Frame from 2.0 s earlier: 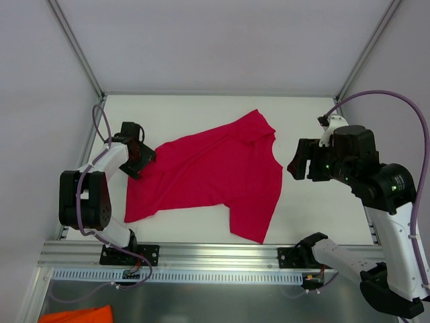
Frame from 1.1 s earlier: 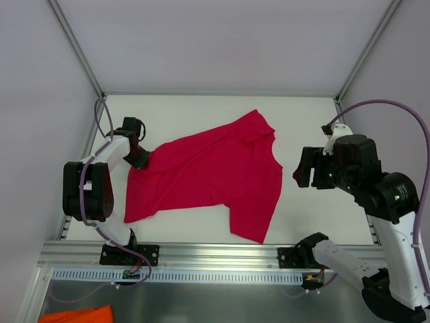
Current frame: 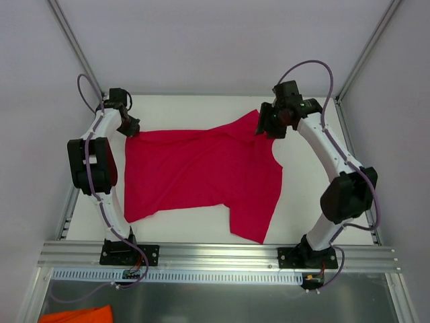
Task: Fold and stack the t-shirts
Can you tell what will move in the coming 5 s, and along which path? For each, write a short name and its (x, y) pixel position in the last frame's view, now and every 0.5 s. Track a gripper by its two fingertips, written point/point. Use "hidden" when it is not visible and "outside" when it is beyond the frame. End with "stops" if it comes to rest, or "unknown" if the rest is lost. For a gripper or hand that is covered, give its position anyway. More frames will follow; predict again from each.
robot's left gripper: (138, 135)/(138, 134) (135, 131)/(136, 130) (135, 129)/(135, 129) (135, 129)/(135, 129) (134, 129)/(135, 129) (135, 131)/(135, 130) (136, 135)/(137, 135) (138, 136)/(139, 136) (138, 131)/(138, 131) (132, 140)/(143, 122) (136, 149)/(148, 130)
robot's right gripper: (256, 134)/(267, 137) (255, 132)/(266, 136) (266, 121)/(277, 125) (272, 125)/(282, 129) (270, 127)/(279, 131) (272, 132)/(272, 132) (272, 128)/(272, 128) (269, 103)/(269, 103) (247, 93)/(248, 94) (235, 115)/(251, 117) (257, 117)/(257, 117)

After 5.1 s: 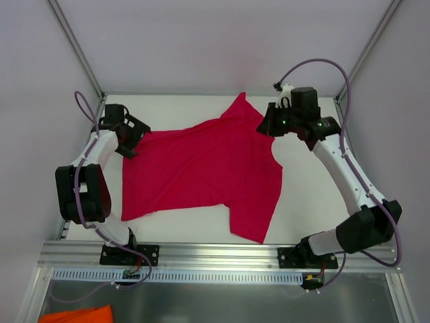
robot's left gripper: (138, 153)/(149, 133) (145, 151)/(156, 132) (149, 153)/(159, 134) (149, 153)/(160, 134) (149, 155)/(161, 136) (150, 163)/(162, 144) (147, 154)/(160, 135) (145, 146)/(158, 127) (148, 147)/(160, 129) (141, 140)/(154, 124) (134, 140)/(144, 129)
robot's right gripper: (258, 130)/(258, 130) (257, 169)/(257, 169) (246, 186)/(246, 186) (256, 196)/(256, 196) (256, 187)/(256, 187) (251, 194)/(251, 194) (245, 193)/(245, 193) (257, 209)/(257, 209) (263, 198)/(264, 197) (262, 149)/(275, 147) (293, 168)/(307, 166)

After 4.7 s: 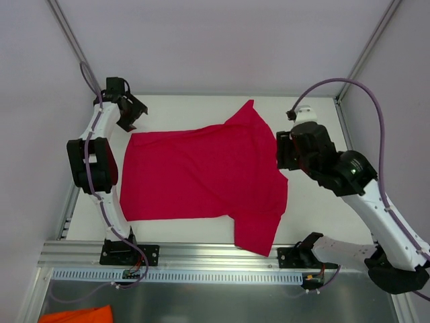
red t-shirt: (209, 174) (209, 174) (209, 174) (209, 174) (209, 174) (209, 174) (209, 173) (208, 172) (202, 168) stops
robot's left gripper: (136, 127)/(146, 115) (133, 142)/(143, 131) (130, 143)/(139, 133) (132, 143)/(138, 136) (137, 142)/(137, 142) (135, 144)/(139, 140) (137, 141)/(137, 141) (127, 126)/(128, 126) (127, 124)/(137, 108) (128, 136)/(138, 118) (136, 146)/(148, 127)
robot's right gripper: (278, 154)/(292, 152) (295, 171)/(309, 170) (304, 158)/(318, 158) (300, 152)/(314, 151) (301, 152)/(316, 151) (288, 158)/(302, 156) (283, 160)/(296, 158) (280, 164)/(291, 162) (281, 175)/(291, 174) (277, 177)/(287, 175) (262, 172)/(274, 169)

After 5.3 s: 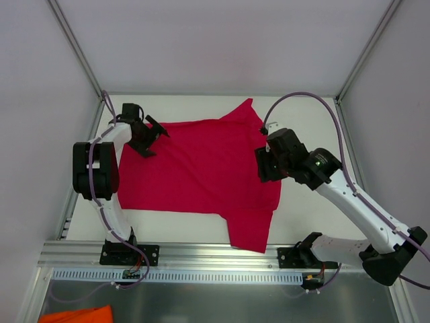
robot's left gripper: (156, 153)/(168, 136) (166, 152)/(180, 137) (170, 122)/(183, 107) (166, 132)/(179, 118) (162, 129)/(176, 114) (155, 120)/(167, 105) (156, 110)/(167, 96) (157, 102)/(169, 88) (157, 124)/(170, 111) (171, 138)/(184, 125) (192, 124)/(203, 111)
robot's right gripper: (259, 174)/(271, 170) (252, 177)/(263, 174) (259, 182)/(270, 179) (261, 184)/(272, 181) (265, 189)/(276, 186) (267, 191)/(278, 189) (265, 193)/(276, 190) (234, 130)/(242, 131) (242, 121)/(249, 123) (246, 137)/(253, 139) (259, 144)/(262, 145)

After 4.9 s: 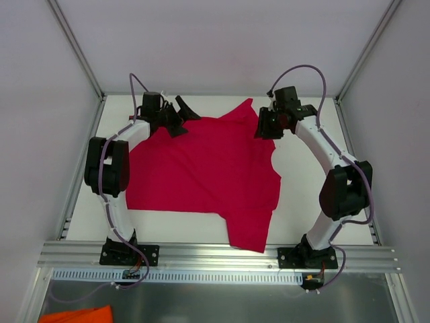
robot's left gripper: (188, 130)/(200, 117) (196, 128)/(207, 115) (193, 136)/(205, 124) (194, 124)/(205, 112) (188, 110)/(198, 97) (179, 105)/(188, 91) (177, 95)/(185, 82) (186, 90)/(192, 77) (222, 128)/(229, 113) (221, 134)/(228, 121) (209, 132)/(221, 122)
robot's right gripper: (255, 137)/(262, 138) (257, 151)/(257, 151) (255, 168)/(255, 168) (259, 178)/(259, 178) (263, 188)/(263, 188) (263, 199)/(263, 199) (272, 206)/(272, 206) (271, 184)/(271, 184) (273, 171)/(273, 171) (279, 185)/(279, 185) (275, 188)/(275, 188)

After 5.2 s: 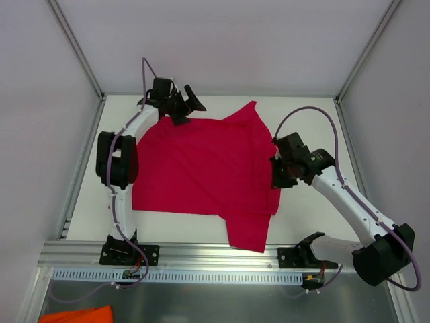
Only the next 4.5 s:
robot's left gripper: (190, 121)/(205, 110) (176, 159)/(192, 145) (172, 168)/(187, 153) (167, 148)/(182, 135) (158, 111)/(171, 96) (141, 116)/(152, 101) (130, 117)/(142, 102) (129, 125)/(141, 110) stops
robot's right gripper: (272, 187)/(272, 187) (262, 172)/(262, 172) (239, 115)/(246, 115) (243, 117)/(259, 120) (255, 122)/(270, 124) (259, 122)/(274, 124) (259, 121)/(274, 122) (256, 125)/(270, 127) (253, 126)/(265, 129) (255, 125)/(267, 128)

